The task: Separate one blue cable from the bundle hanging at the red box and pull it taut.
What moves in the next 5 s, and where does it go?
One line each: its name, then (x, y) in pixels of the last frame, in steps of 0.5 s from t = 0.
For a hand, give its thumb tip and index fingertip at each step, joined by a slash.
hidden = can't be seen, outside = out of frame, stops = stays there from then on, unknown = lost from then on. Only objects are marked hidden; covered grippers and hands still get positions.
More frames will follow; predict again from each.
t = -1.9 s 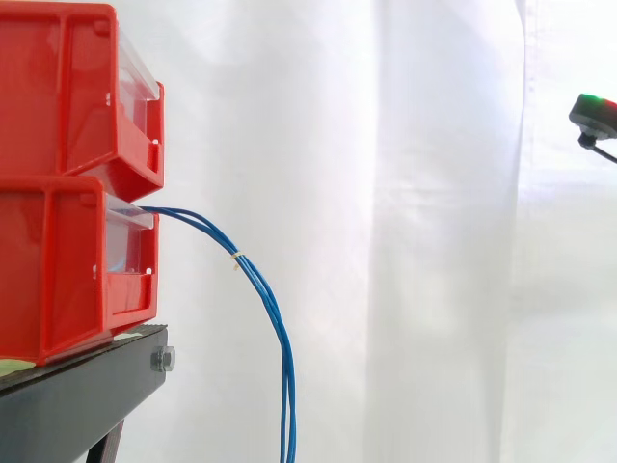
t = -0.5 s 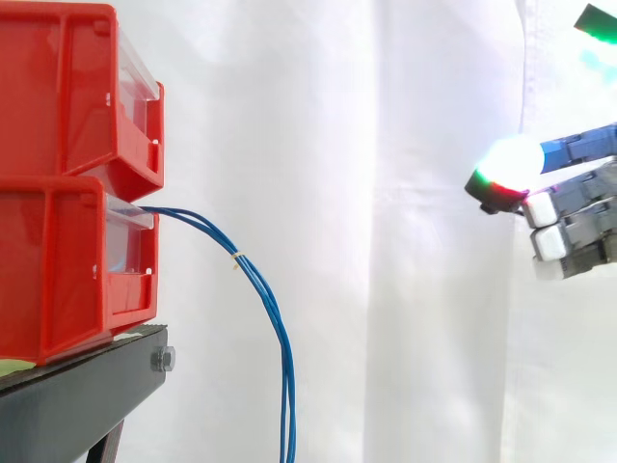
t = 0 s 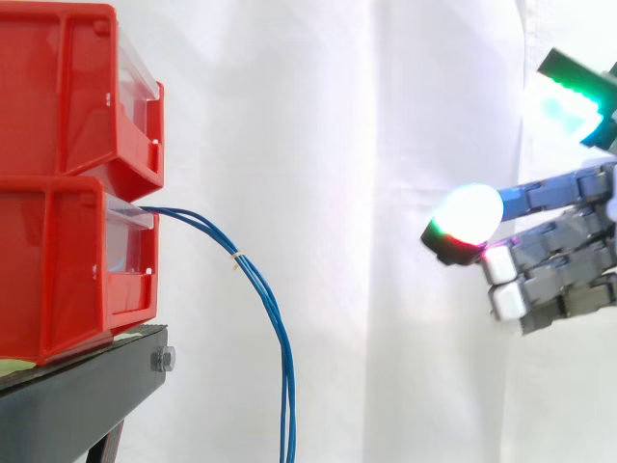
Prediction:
blue cable bundle with yellow tie: (262, 290) (262, 290) (262, 290) (262, 290) (262, 290) (262, 290) (261, 291) (254, 293) (249, 294) (253, 295) (258, 295)
five-fingered robot hand: (547, 110)/(457, 211) (466, 166)/(388, 261) (460, 162)/(383, 256) (415, 226)/(342, 320) (371, 276)/(301, 371) (342, 278)/(271, 374) (329, 233)/(247, 335) (314, 258)/(228, 372) (303, 267)/(213, 388) (290, 223)/(197, 345) (279, 194)/(194, 307)

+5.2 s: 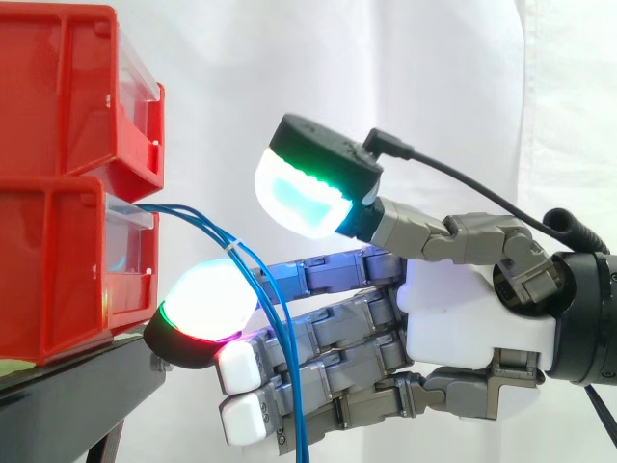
blue cable: (265, 289) (271, 286) (278, 282) (285, 279) (298, 278) (304, 276) (306, 272) (305, 274) (305, 276) stops
blue cable bundle with yellow tie: (260, 294) (268, 290) (275, 285) (283, 281) (296, 280) stops
five-fingered robot hand: (277, 191)/(198, 298) (276, 207)/(206, 293) (275, 223)/(213, 287) (275, 232)/(224, 283) (275, 226)/(240, 283) (281, 245)/(249, 281) (288, 238)/(254, 280) (285, 220)/(255, 282) (285, 233)/(258, 284) (292, 228)/(257, 284) (297, 231)/(267, 300)

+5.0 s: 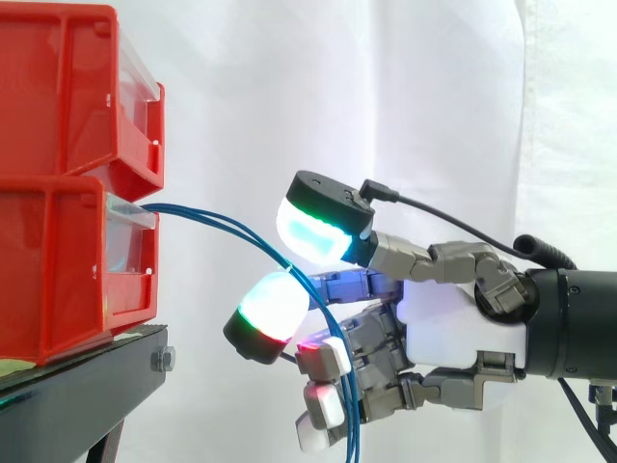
blue cable: (301, 277) (304, 281) (303, 277) (302, 278) (304, 283) (316, 277) (324, 263) (338, 239) (351, 216) stops
blue cable bundle with yellow tie: (300, 278) (302, 284) (301, 280) (300, 281) (299, 287) (293, 296) (296, 291) (317, 262) (337, 233) (341, 228) (342, 227)
five-fingered robot hand: (297, 231)/(267, 300) (310, 271)/(279, 333) (309, 247)/(270, 331) (301, 220)/(256, 318) (287, 250)/(249, 303) (286, 264)/(244, 287) (302, 269)/(255, 273) (327, 243)/(282, 246) (352, 218)/(308, 218) (343, 183)/(308, 220) (336, 172)/(308, 221)

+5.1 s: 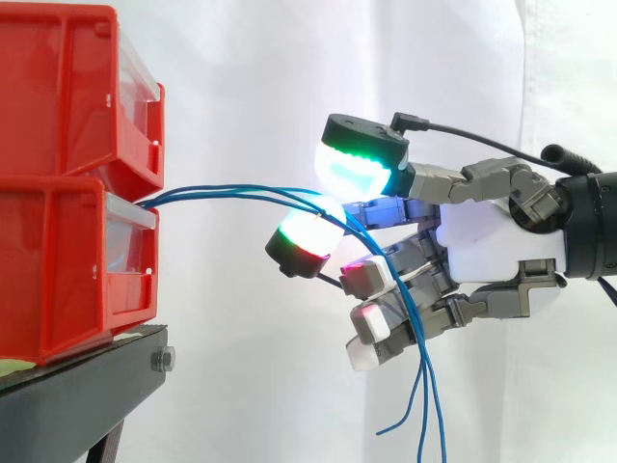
blue cable: (350, 217) (347, 226) (346, 231) (340, 245) (335, 258) (336, 261) (331, 266) (327, 267) (327, 265) (334, 266) (344, 276)
blue cable bundle with yellow tie: (342, 227) (327, 243) (325, 250) (319, 263) (313, 277) (314, 281) (316, 282) (318, 278) (321, 274) (332, 271) (350, 272)
five-fingered robot hand: (335, 172)/(308, 221) (334, 172)/(307, 224) (332, 176)/(304, 230) (330, 195)/(301, 250) (328, 215)/(298, 270) (333, 226)/(304, 279) (336, 231)/(307, 283) (337, 235)/(305, 283) (337, 242)/(302, 283) (333, 238)/(297, 286) (334, 236)/(298, 293)

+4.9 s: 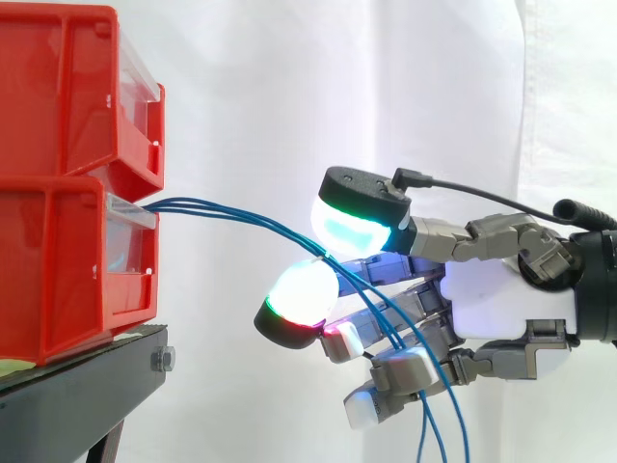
blue cable: (341, 273) (354, 289) (351, 277) (349, 270) (347, 264) (352, 264) (361, 270) (361, 269) (353, 255) (345, 241) (339, 254)
blue cable bundle with yellow tie: (347, 269) (361, 285) (357, 272) (355, 265) (355, 260) (357, 259) (358, 263) (345, 270) (313, 278) (281, 287) (254, 302)
five-fingered robot hand: (331, 228)/(295, 287) (349, 270)/(312, 315) (343, 260)/(308, 300) (337, 243)/(307, 293) (333, 224)/(306, 288) (330, 222)/(303, 278) (332, 238)/(303, 276) (339, 250)/(306, 273) (349, 261)/(309, 260) (359, 272)/(311, 247) (364, 279)/(314, 274)

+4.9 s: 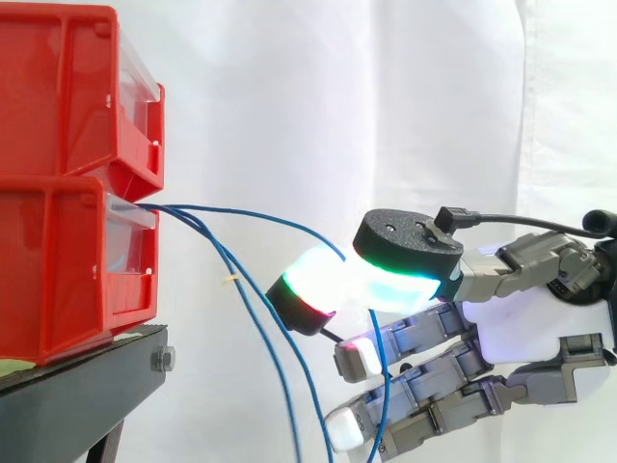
blue cable: (340, 255) (335, 252) (332, 256) (336, 256) (340, 256) (343, 261) (345, 265) (360, 242) (372, 237) (369, 230) (368, 230)
blue cable bundle with yellow tie: (255, 302) (250, 303) (250, 303) (251, 303) (252, 303) (251, 303) (251, 303) (246, 302) stops
five-fingered robot hand: (367, 286)/(314, 272) (350, 255)/(313, 280) (352, 223)/(306, 287) (346, 230)/(311, 292) (342, 237)/(317, 296) (343, 242)/(321, 298) (345, 247)/(326, 299) (352, 219)/(335, 265) (356, 210)/(342, 256) (361, 195)/(343, 254) (361, 198)/(342, 254)

